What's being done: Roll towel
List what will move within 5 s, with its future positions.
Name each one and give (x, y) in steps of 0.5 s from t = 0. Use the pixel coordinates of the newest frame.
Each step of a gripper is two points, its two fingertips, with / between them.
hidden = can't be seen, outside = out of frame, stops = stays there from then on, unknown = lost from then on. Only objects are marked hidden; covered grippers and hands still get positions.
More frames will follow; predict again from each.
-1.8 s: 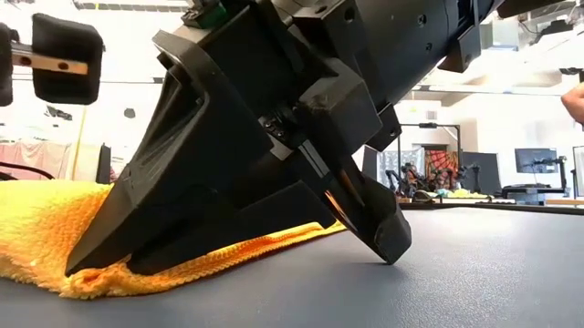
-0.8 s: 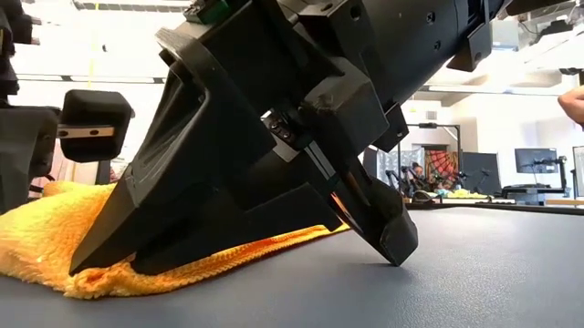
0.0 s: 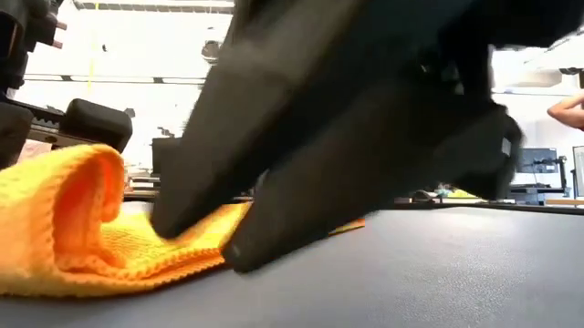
orange towel: (123, 231) (125, 232) (127, 233) (128, 233) (141, 228) (156, 223) (157, 223) (159, 229) stops
left gripper: (0, 202)/(0, 196) (0, 200)/(0, 193) (0, 197)/(0, 191) (0, 196)/(0, 190) (5, 205)/(0, 197) (19, 211)/(1, 204) (24, 211)/(1, 204) (18, 214)/(0, 205) (12, 216)/(0, 206) (7, 215)/(0, 205) (2, 214)/(0, 205)
right gripper: (162, 231)/(234, 264) (152, 205)/(219, 234) (141, 178)/(205, 203) (174, 198)/(225, 205) (233, 231)/(266, 222) (224, 184)/(251, 183) (132, 156)/(166, 163) (111, 211)/(121, 203) (126, 247)/(131, 226) (127, 257)/(154, 233) (128, 267)/(178, 239)

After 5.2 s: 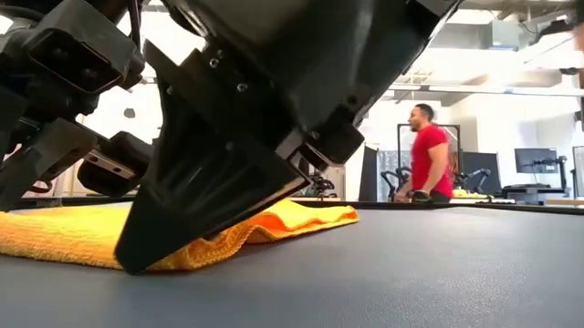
orange towel: (160, 232) (144, 244) (141, 237) (139, 244) (132, 249) stops
left gripper: (0, 214)/(0, 205) (0, 203)/(0, 194) (6, 196)/(0, 186) (27, 196)/(4, 193) (37, 193)/(2, 186) (40, 147)/(3, 143) (34, 119)/(0, 114) (38, 179)/(0, 171) (86, 172)/(0, 169) (111, 196)/(0, 187) (26, 196)/(0, 182)
right gripper: (129, 271)/(187, 241) (69, 269)/(150, 251) (22, 187)/(73, 196) (71, 200)/(119, 218) (125, 249)/(188, 268) (133, 252)/(195, 272) stops

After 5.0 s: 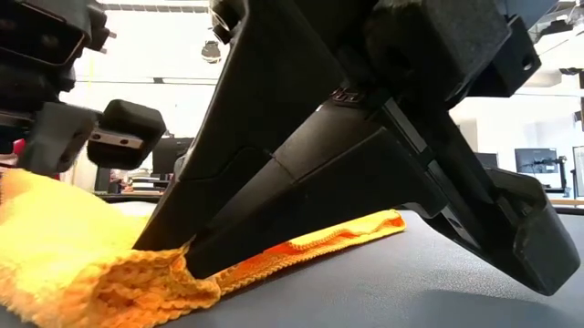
orange towel: (128, 249) (125, 251) (125, 250) (123, 247) (122, 245) (122, 246) (125, 249) (132, 250) (144, 246) (155, 239) (164, 230)
left gripper: (26, 196)/(0, 182) (0, 187)/(0, 173) (0, 196)/(0, 182) outside outside (4, 126)/(0, 93) (14, 194)/(0, 169) (16, 217)/(0, 198) (6, 217)/(0, 202) (9, 216)/(0, 206) (27, 214)/(0, 208)
right gripper: (132, 252)/(194, 273) (128, 247)/(182, 268) (109, 245)/(181, 264) (112, 247)/(184, 265) (114, 249)/(187, 267) (114, 250)/(188, 267) (114, 249)/(188, 267) (108, 237)/(196, 260) (91, 213)/(217, 244) (60, 148)/(189, 174) (20, 58)/(109, 63)

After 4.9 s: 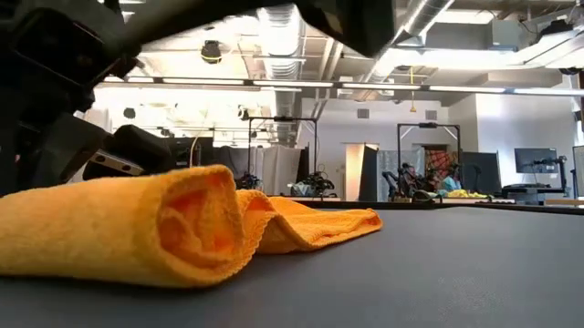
orange towel: (164, 230) (164, 231) (163, 232) (161, 235) (156, 241) (150, 247) (147, 250) (132, 249) (125, 244) (128, 239) (126, 238)
left gripper: (27, 214)/(0, 208) (27, 215)/(0, 208) (26, 216)/(0, 209) (23, 218)/(0, 210) (12, 222)/(0, 213) (3, 225)/(0, 216) (0, 226)/(0, 217) (0, 213)/(0, 204) (0, 203)/(0, 194) stops
right gripper: (18, 46)/(108, 53) (29, 108)/(115, 101) (39, 171)/(122, 150) (58, 226)/(137, 194) (112, 247)/(184, 223) (127, 267)/(193, 254) (106, 280)/(170, 271) (38, 262)/(114, 253) outside outside (0, 114)/(0, 118)

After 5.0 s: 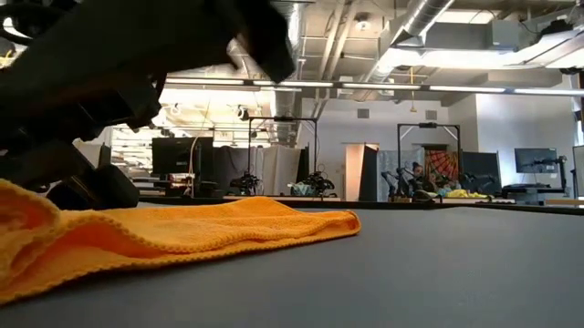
orange towel: (126, 238) (130, 240) (134, 242) (146, 254) (144, 255) (144, 255) (144, 255) (144, 255) (142, 254) (127, 247) (133, 236)
left gripper: (0, 202)/(0, 193) (0, 205)/(0, 196) (0, 205)/(0, 196) (2, 204)/(0, 195) (9, 200)/(0, 191) outside (23, 159)/(0, 146) (37, 201)/(0, 186) (8, 210)/(0, 196) (0, 206)/(0, 196) (0, 205)/(0, 196)
right gripper: (0, 114)/(0, 118) (0, 210)/(32, 232) (0, 231)/(42, 249) (0, 231)/(4, 255) (0, 246)/(20, 292) (0, 247)/(19, 292) (0, 250)/(12, 295) (0, 251)/(11, 296) (0, 251)/(9, 296) (0, 225)/(2, 292) (0, 80)/(0, 120)

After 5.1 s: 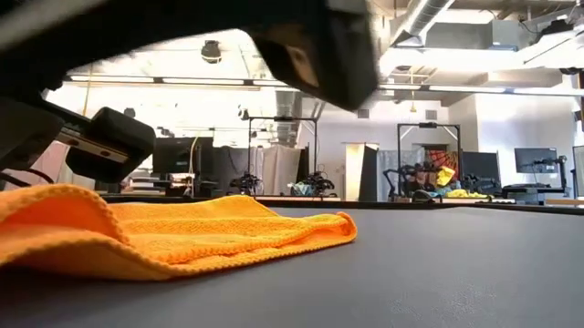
orange towel: (135, 233) (135, 233) (130, 234) (127, 233) (126, 231) (129, 231) (133, 231) (136, 232) (139, 232) (144, 235) (157, 248)
right gripper: (0, 46)/(0, 77) (0, 129)/(0, 153) (0, 191)/(3, 201) (0, 193)/(17, 202) (0, 200)/(32, 202) outside outside outside outside (0, 231)/(53, 231) (0, 236)/(9, 240)

